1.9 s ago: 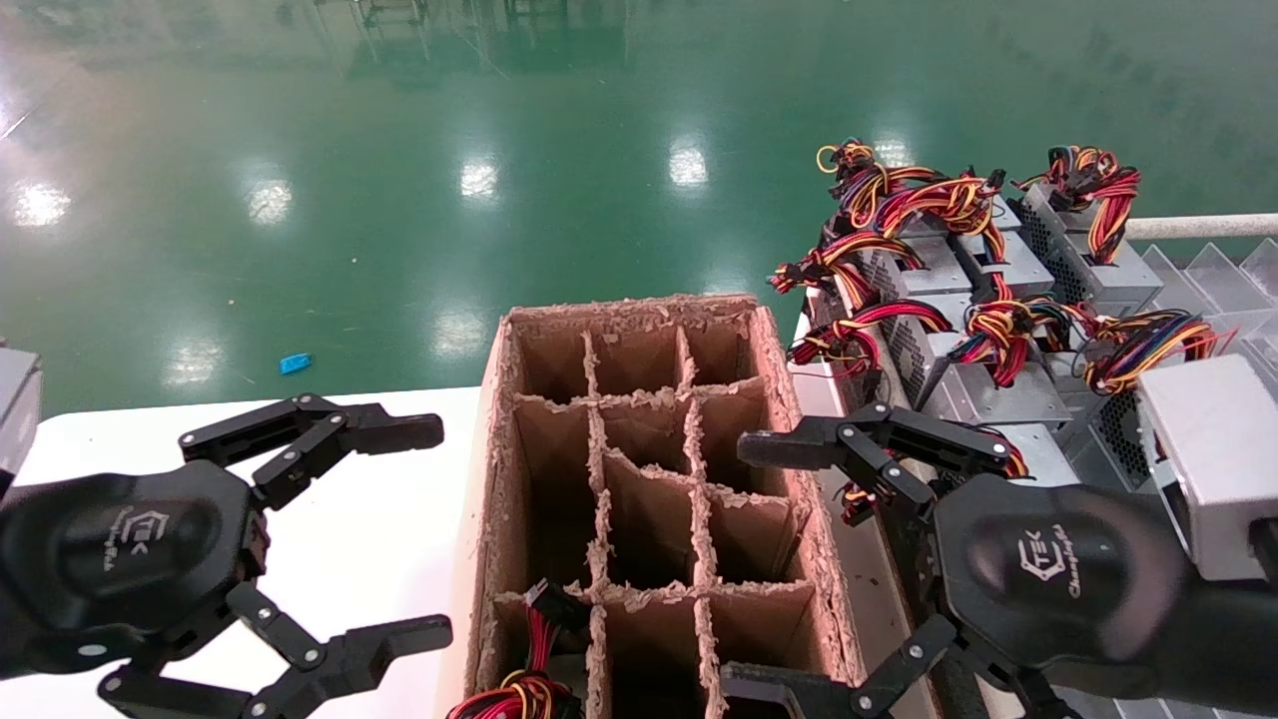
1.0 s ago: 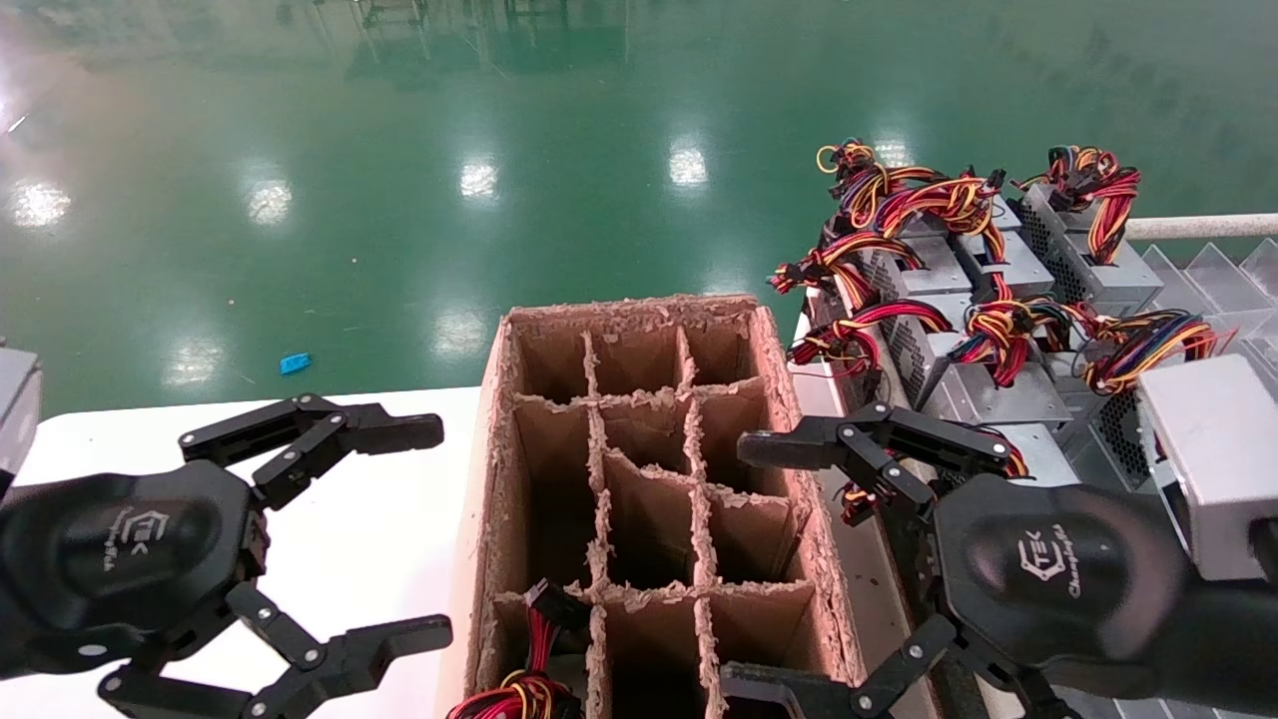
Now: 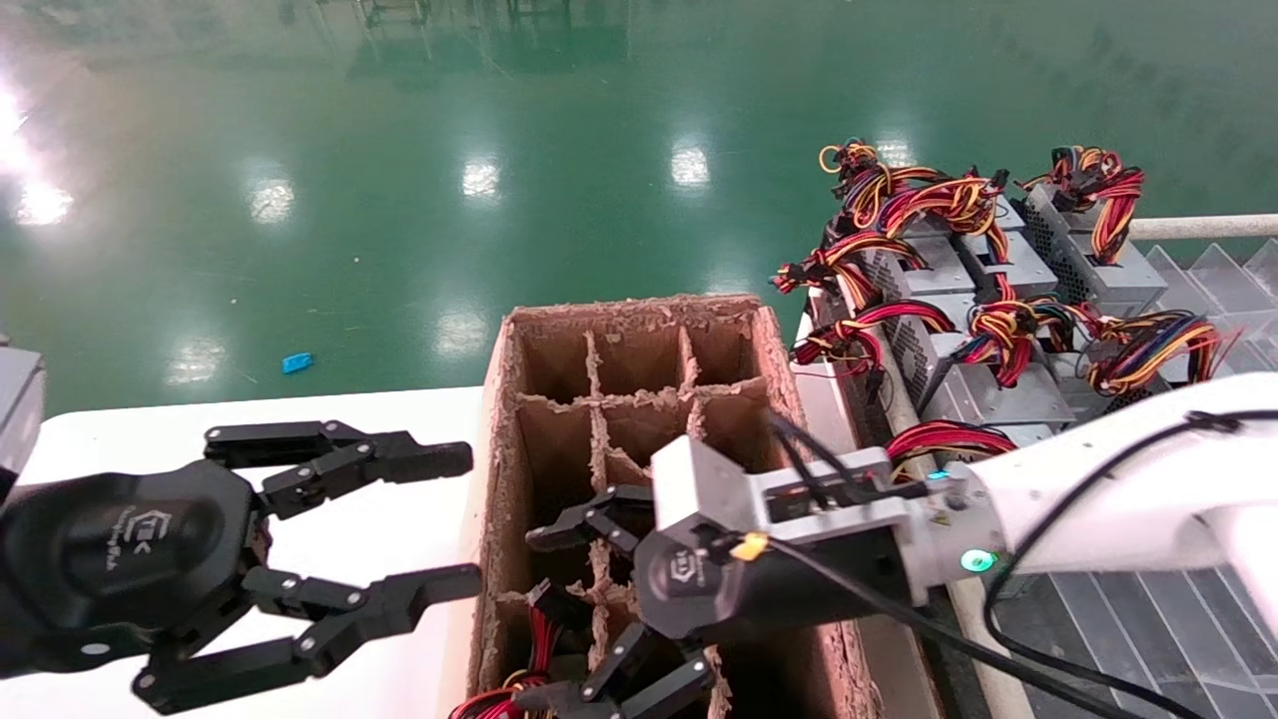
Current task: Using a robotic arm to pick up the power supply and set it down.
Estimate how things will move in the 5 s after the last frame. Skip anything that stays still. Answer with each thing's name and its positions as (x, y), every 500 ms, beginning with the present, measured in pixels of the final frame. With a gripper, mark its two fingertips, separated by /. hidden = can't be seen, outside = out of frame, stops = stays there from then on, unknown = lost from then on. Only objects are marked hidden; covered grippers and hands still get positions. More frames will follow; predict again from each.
grey power supply with coloured cables: (543, 695) (543, 695) (543, 695) (537, 695) (542, 695) (546, 673) (549, 633) (554, 566) (694, 526) (868, 494) (1004, 485)
cardboard box with dividers: (653, 535) (653, 535) (651, 535) (645, 533) (650, 533) (654, 513) stops
robot's left gripper: (469, 588)/(464, 460) (481, 545)/(478, 493) (482, 523)/(482, 513) stops
robot's right gripper: (541, 680)/(551, 551) outside/(506, 597) outside/(499, 650) outside/(481, 669) (488, 688)/(488, 674) (501, 614)/(500, 607) (513, 520)/(513, 513) (565, 337)/(565, 329) (693, 131)/(693, 121) (967, 117)/(969, 107) (1234, 241)/(1236, 228)

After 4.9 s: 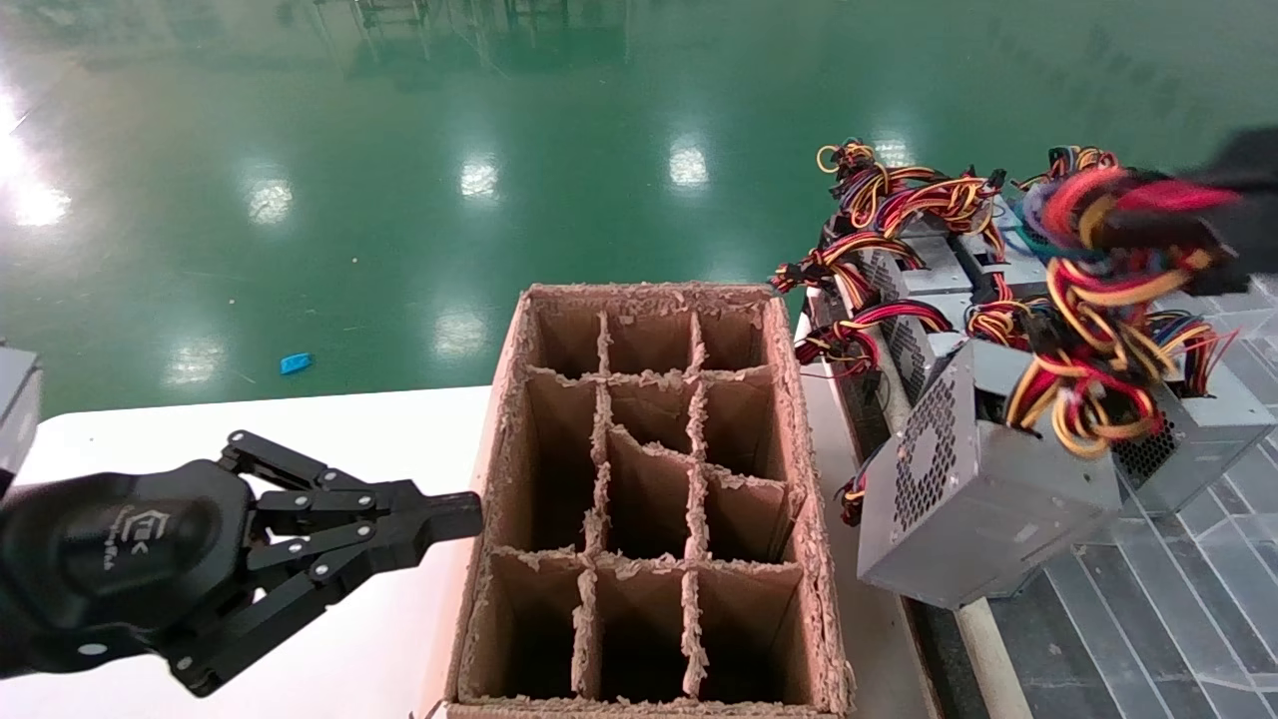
grey power supply with coloured cables: (986, 469) (1075, 547) (1148, 611) (1154, 622) (1158, 628) (1139, 619) (1099, 611) (1080, 611) (1075, 607) stops
robot's right gripper: (1180, 218)/(1182, 206) outside outside outside outside outside (1190, 482)/(1190, 474) (1136, 472)/(1137, 465) (1120, 475)/(1121, 468) (1128, 482)/(1131, 456) (1144, 487)/(1154, 409)

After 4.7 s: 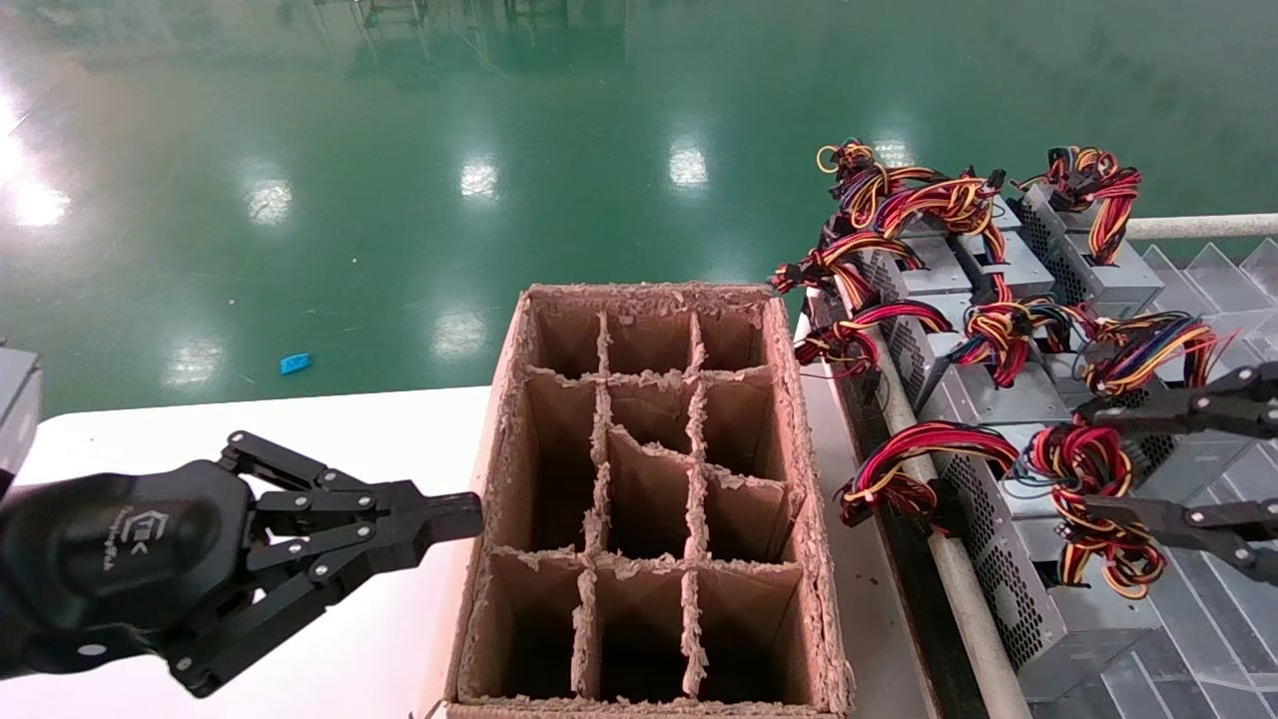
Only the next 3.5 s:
robot's left gripper: (482, 523)/(482, 513) (482, 523)/(482, 513) (482, 523)/(482, 513) (482, 523)/(482, 513) (482, 534)/(480, 502) (475, 572)/(470, 471) (456, 614)/(451, 443) (447, 629)/(443, 435)
robot's right gripper: (1136, 486)/(1141, 442) (1146, 476)/(1162, 373) (1105, 466)/(1123, 322) (980, 520)/(985, 363) (874, 577)/(874, 412) (794, 631)/(798, 455) (761, 658)/(769, 478) (762, 657)/(770, 477)

